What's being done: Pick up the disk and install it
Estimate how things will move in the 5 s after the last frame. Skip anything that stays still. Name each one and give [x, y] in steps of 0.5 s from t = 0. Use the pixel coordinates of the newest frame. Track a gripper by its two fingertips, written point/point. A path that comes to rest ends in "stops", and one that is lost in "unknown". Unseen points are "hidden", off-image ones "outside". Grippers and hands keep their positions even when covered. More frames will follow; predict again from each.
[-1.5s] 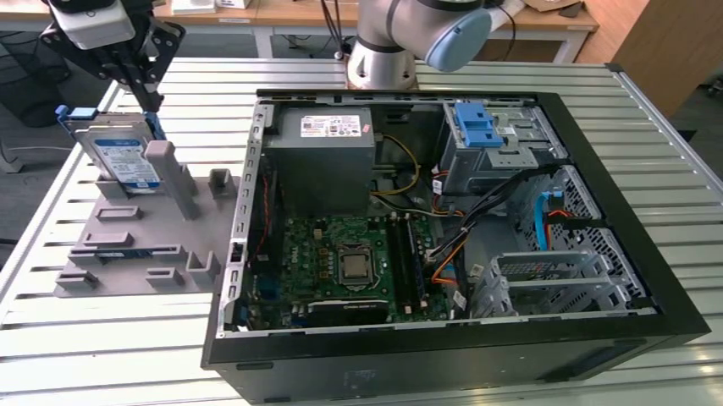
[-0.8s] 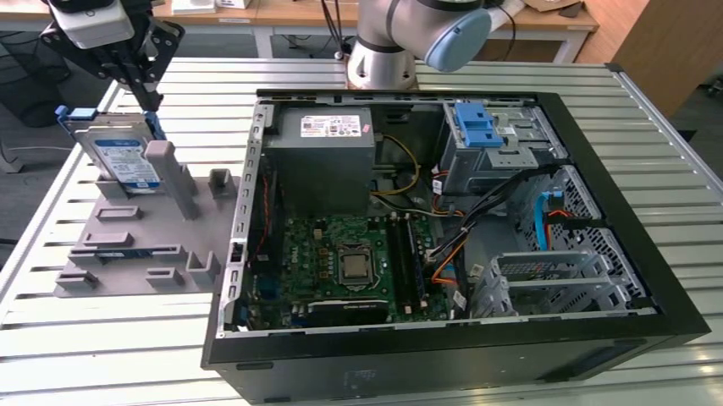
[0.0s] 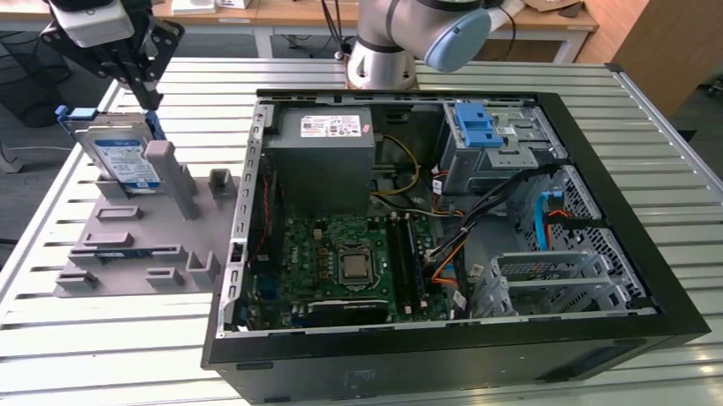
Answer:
gripper: [154, 106]/[153, 106] [147, 104]/[147, 104] [140, 100]/[140, 100] [136, 94]/[135, 94] [130, 95]/[129, 95] [120, 95]/[120, 95] [119, 95]/[118, 95] [118, 95]/[118, 95] [118, 95]/[118, 95] [117, 95]/[116, 95] [101, 95]/[100, 95]

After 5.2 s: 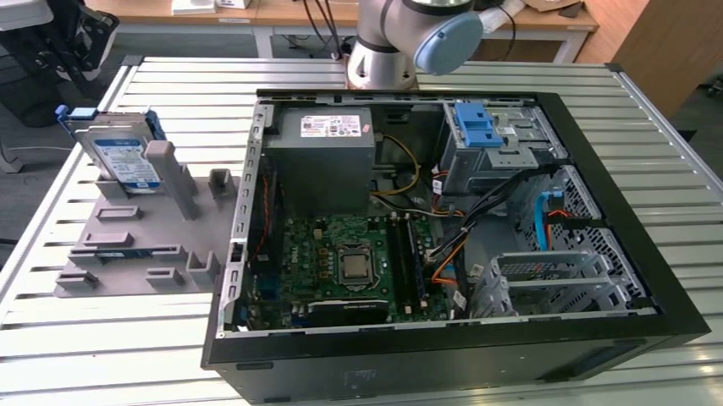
gripper: [96, 95]/[96, 95] [95, 95]/[94, 95] [94, 95]/[94, 95] [87, 95]/[86, 95] [79, 94]/[79, 94] [77, 94]/[77, 94] [72, 94]/[72, 94] [55, 94]/[54, 94] stops

